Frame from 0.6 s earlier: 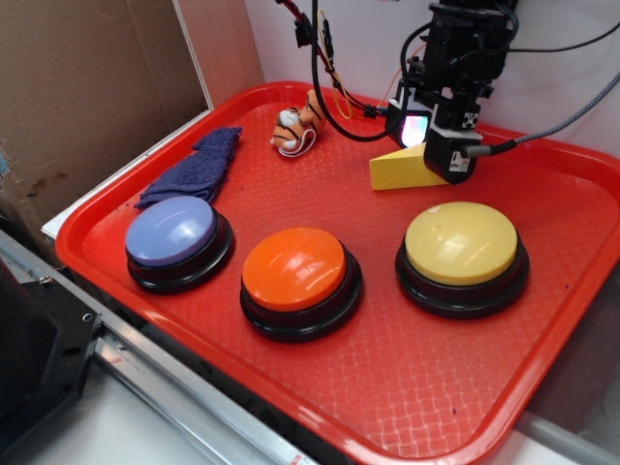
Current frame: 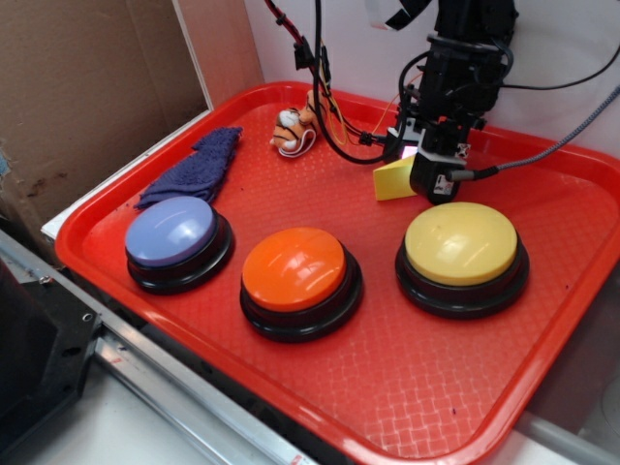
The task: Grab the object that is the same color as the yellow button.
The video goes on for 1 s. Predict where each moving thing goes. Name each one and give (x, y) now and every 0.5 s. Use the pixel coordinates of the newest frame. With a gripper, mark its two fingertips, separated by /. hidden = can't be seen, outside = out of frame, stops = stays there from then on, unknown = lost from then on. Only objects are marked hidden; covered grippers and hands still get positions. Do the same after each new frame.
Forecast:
yellow wedge block: (405, 178) (358, 141) (277, 70)
robot's right gripper: (396, 165)/(421, 180) (400, 175)/(421, 187) (289, 67)/(315, 66)

